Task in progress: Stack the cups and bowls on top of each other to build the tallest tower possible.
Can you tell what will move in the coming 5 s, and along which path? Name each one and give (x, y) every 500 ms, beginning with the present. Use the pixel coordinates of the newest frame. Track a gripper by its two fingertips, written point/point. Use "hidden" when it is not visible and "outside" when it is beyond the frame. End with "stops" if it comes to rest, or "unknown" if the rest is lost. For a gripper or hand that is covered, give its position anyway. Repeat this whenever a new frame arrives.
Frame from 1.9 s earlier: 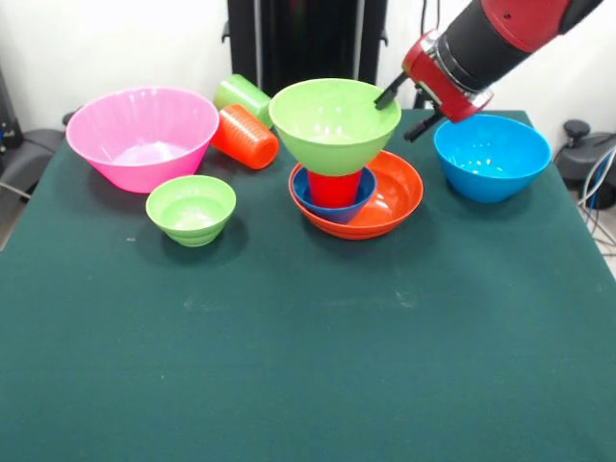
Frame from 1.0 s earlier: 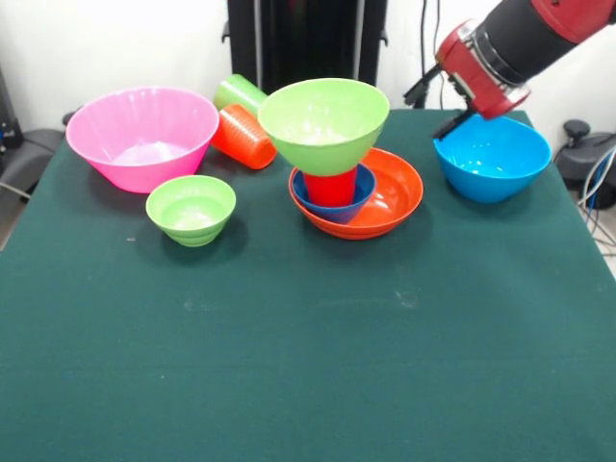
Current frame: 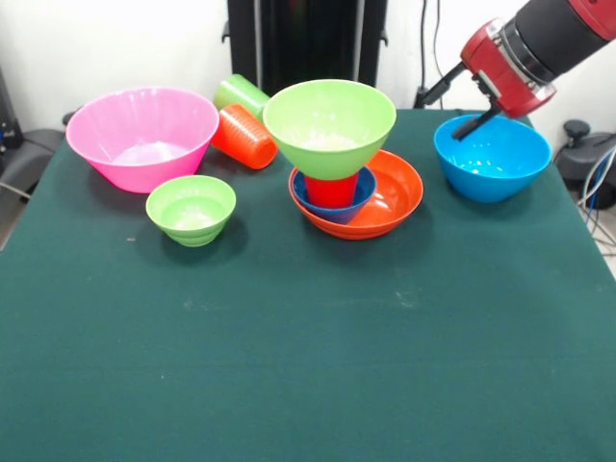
gripper: (451, 134)/(430, 106) (465, 125)/(444, 97) (507, 135)/(484, 108) (530, 173)/(505, 145) (520, 176)/(495, 147) (508, 158)/(480, 127) (430, 153)/(401, 119) (284, 147)/(256, 112) (98, 113)/(68, 79) outside (43, 40)/(21, 11)

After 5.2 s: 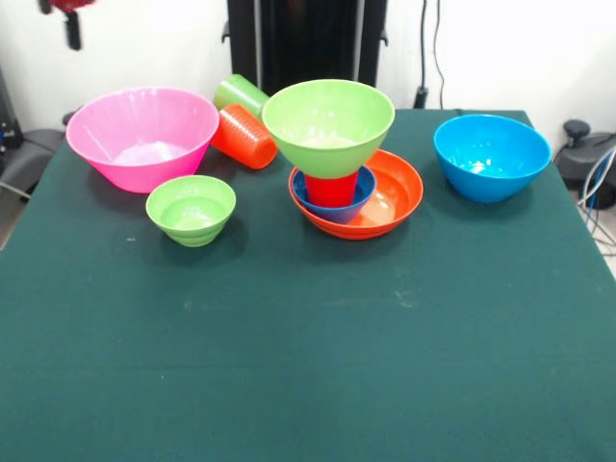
gripper: (70, 43)/(48, 16) (142, 74)/(121, 51) (165, 131)/(146, 112) (184, 135)/(164, 116) (207, 133)/(187, 115) (228, 142)/(205, 124) (230, 136)/(206, 117) (218, 130)/(196, 111) (205, 141)/(184, 122) (199, 157)/(178, 138) (204, 162)/(184, 143)

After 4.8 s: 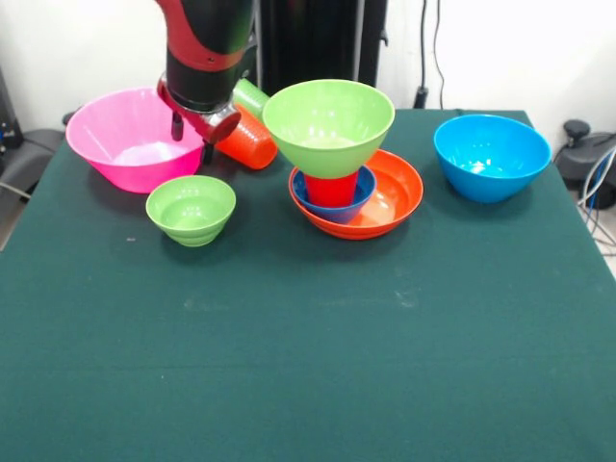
large pink bowl: (142, 139) (142, 139) (142, 139) (141, 138) (139, 136) (136, 138) (136, 140) (136, 140) (133, 139) stops
gripper: (202, 161)/(182, 142) (209, 163)/(189, 145) (212, 164)/(192, 146) (215, 165)/(196, 147) (217, 165)/(198, 147) (216, 164)/(196, 146) (209, 160)/(189, 142) (204, 155)/(184, 137) (196, 156)/(176, 137) (189, 166)/(169, 148) (196, 172)/(176, 154)

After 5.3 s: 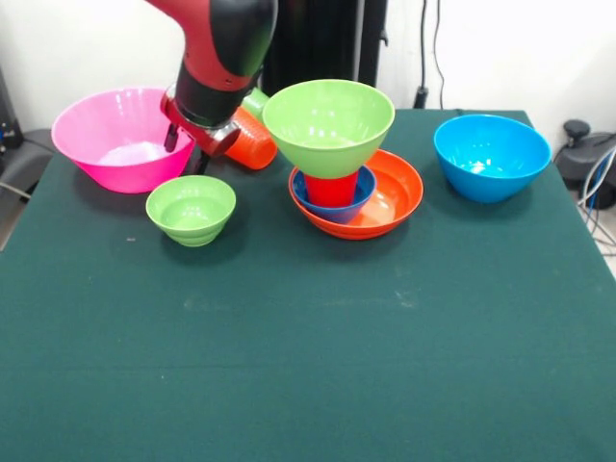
gripper: (194, 172)/(174, 153) (184, 168)/(163, 149) (176, 163)/(155, 144) (172, 159)/(151, 139) (172, 159)/(151, 138) (173, 156)/(152, 136) (167, 152)/(146, 131) (165, 151)/(143, 131) (159, 154)/(136, 134) (156, 155)/(134, 134) (155, 150)/(131, 129)

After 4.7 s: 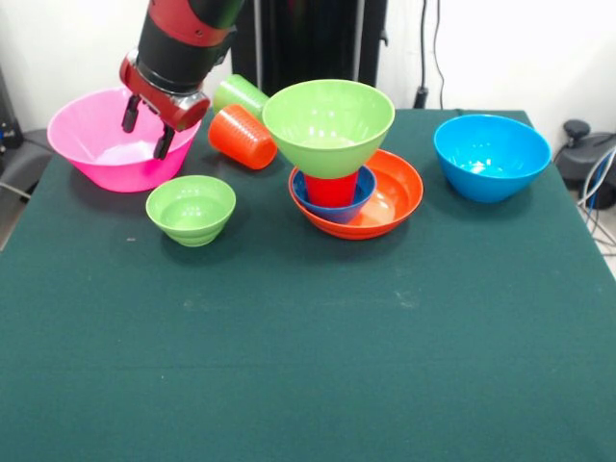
gripper: (156, 154)/(133, 134) (152, 147)/(128, 126) (141, 144)/(118, 122) (141, 143)/(118, 122) (138, 142)/(115, 121) (138, 141)/(115, 119) (136, 134)/(113, 112) (145, 125)/(121, 103) (164, 136)/(141, 116) (176, 153)/(153, 134) (178, 176)/(155, 158)

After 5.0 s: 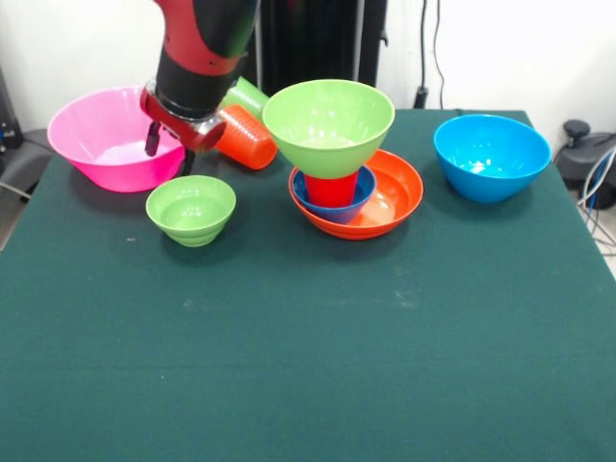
large pink bowl: (124, 139) (124, 139) (121, 139) (122, 136) (141, 120) (148, 73) (143, 38) (171, 12) (228, 4) (254, 6) (261, 23)
gripper: (178, 175)/(156, 157) (183, 183)/(161, 165) (170, 170)/(170, 170) (170, 169)/(170, 169) (194, 151)/(194, 151) (213, 103)/(213, 103) (203, 71)/(203, 71) (231, 30)/(231, 30) (288, 8)/(288, 8) (306, 22)/(306, 22) (302, 56)/(302, 56)

